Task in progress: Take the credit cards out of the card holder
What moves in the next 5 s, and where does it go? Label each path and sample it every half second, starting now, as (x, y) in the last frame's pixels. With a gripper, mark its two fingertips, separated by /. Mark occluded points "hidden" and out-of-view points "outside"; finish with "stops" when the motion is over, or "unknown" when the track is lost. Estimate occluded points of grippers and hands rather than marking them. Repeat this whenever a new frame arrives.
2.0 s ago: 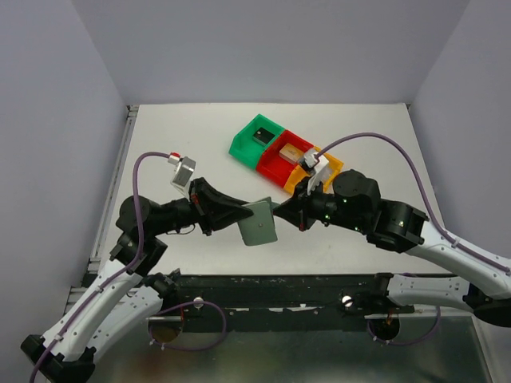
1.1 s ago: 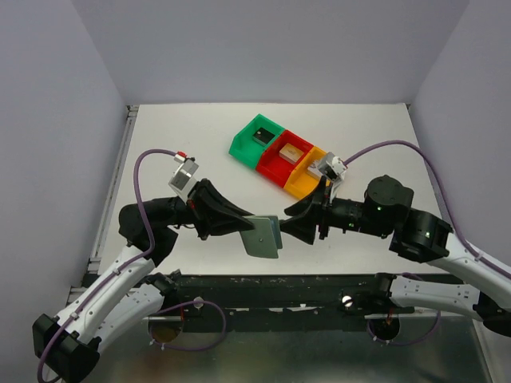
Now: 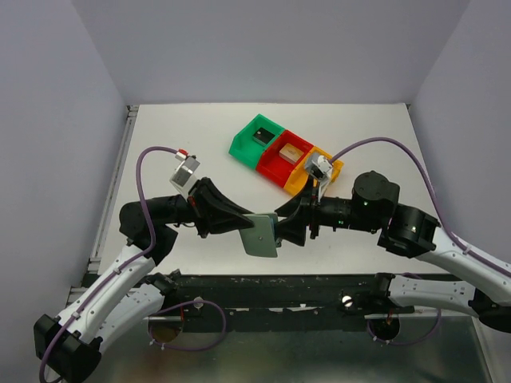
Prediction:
green card holder: (259, 235) (260, 231) (261, 227) (260, 223) (258, 223) (257, 222) (256, 222) (252, 220) stops
robot's left gripper: (253, 220)/(253, 220) (255, 214)/(254, 217) (240, 200)/(245, 217) (240, 204)/(244, 220) (240, 208)/(245, 218) (239, 209)/(244, 219) (237, 215)/(240, 220) (236, 216)/(241, 224) (235, 216)/(241, 226) stops
robot's right gripper: (267, 229)/(274, 213) (259, 230)/(260, 227) (262, 223)/(262, 223) (260, 220)/(260, 220) (264, 219)/(264, 219) (262, 218)/(262, 218) (261, 219)/(261, 219) (256, 219)/(256, 219) stops

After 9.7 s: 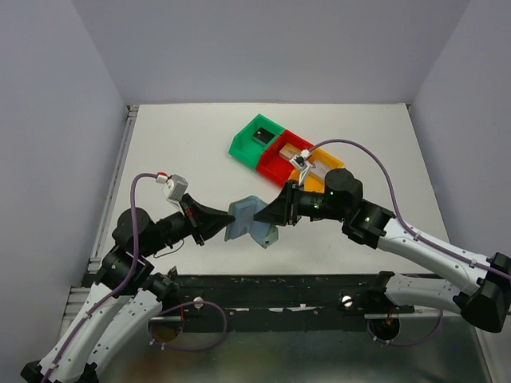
green card holder: (252, 221) (256, 228) (255, 230) (255, 233) (257, 236) (258, 237) (260, 241) (263, 245) (266, 246) stops
silver credit card: (242, 219) (246, 227) (247, 229) (248, 232) (250, 235) (252, 236) (254, 240) (255, 245) stops
robot's left gripper: (235, 216)/(235, 216) (229, 218)/(231, 220) (214, 216)/(226, 223) (226, 227)/(239, 230) (235, 225)/(245, 226) (234, 225)/(245, 226) (234, 225)/(245, 226) (241, 229)/(247, 229) (254, 234)/(256, 234) (255, 238)/(256, 238) (255, 241)/(255, 241)
robot's right gripper: (254, 217)/(258, 215) (262, 222)/(262, 222) (262, 229)/(262, 229) (263, 233)/(263, 233) (265, 233)/(265, 233) (265, 235)/(274, 235) (271, 232)/(278, 232) (277, 234)/(278, 234) (279, 235)/(281, 234) (280, 234)/(284, 233) (281, 234)/(286, 233)

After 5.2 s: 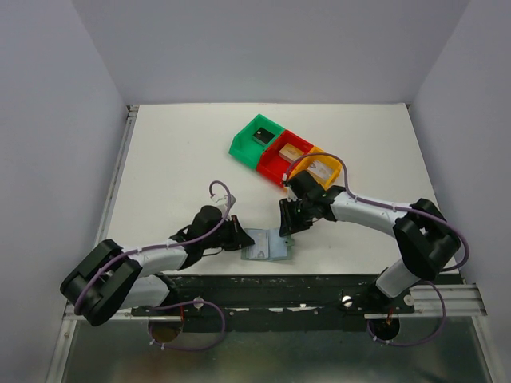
robot's right gripper: (281, 234)/(288, 232) (281, 225)/(292, 223) (264, 227)/(266, 227) (265, 242)/(270, 242) (265, 242)/(270, 243) (264, 242)/(269, 242) stops

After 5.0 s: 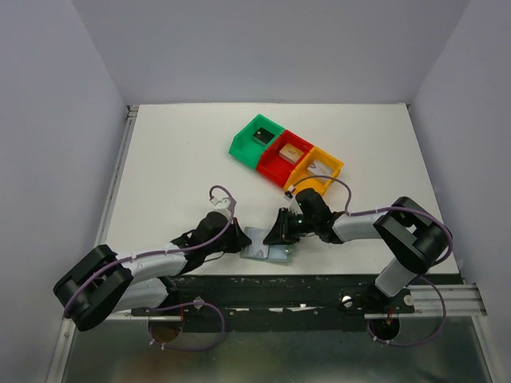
robot's right gripper: (263, 242)/(266, 243) (263, 242)/(264, 242) (263, 241)/(263, 241) (259, 240)/(263, 241) (257, 238)/(261, 240) (254, 238)/(258, 239) (257, 241)/(261, 242) (259, 241)/(262, 242) (260, 240)/(263, 241) stops

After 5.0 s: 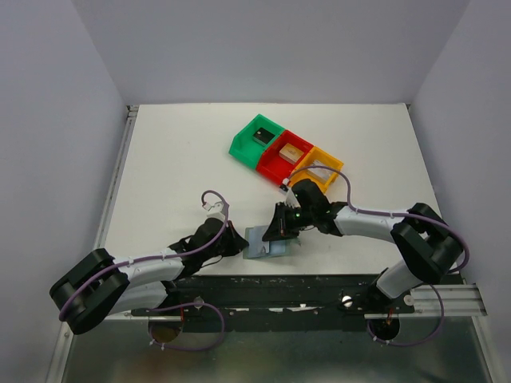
silver credit card: (262, 241) (263, 241) (271, 242) (276, 238) (278, 236) (275, 236) (273, 243) (272, 249) (269, 248) (254, 230) (244, 219)
robot's left gripper: (248, 242)/(248, 242) (247, 243)/(247, 243) (246, 243)/(246, 243) (244, 244)/(244, 244) (241, 240)/(241, 240) (236, 220)/(249, 221) (253, 225)/(261, 237) (265, 241)/(267, 247) (268, 244)/(268, 244) (259, 236)/(259, 236) (225, 212)/(225, 212)
robot's right gripper: (263, 239)/(264, 239) (265, 239)/(265, 239) (273, 241)/(273, 241) (278, 237)/(278, 237) (281, 235)/(281, 235) (276, 226)/(276, 226) (276, 244)/(276, 244) (274, 249)/(274, 249) (275, 251)/(275, 251) (278, 232)/(287, 220) (267, 216)/(275, 212)

